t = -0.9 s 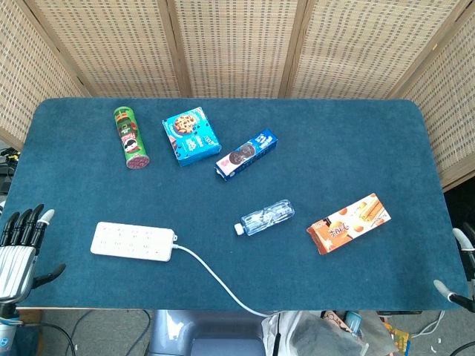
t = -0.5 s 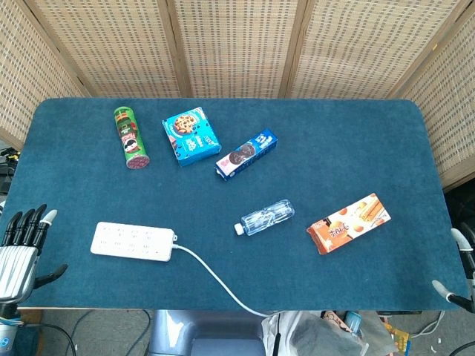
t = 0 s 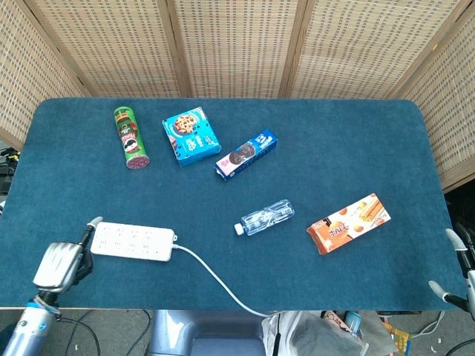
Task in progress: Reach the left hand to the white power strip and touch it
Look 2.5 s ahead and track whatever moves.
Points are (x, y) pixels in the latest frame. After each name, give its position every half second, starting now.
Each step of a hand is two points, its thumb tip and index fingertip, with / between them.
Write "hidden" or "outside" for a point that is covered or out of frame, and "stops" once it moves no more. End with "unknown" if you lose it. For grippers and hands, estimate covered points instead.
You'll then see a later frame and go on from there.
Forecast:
left hand: (88, 254)/(101, 218) (122, 257)/(139, 240) (135, 257)/(150, 242) (141, 257)/(156, 242) (136, 251)/(152, 235) (131, 246)/(147, 228)

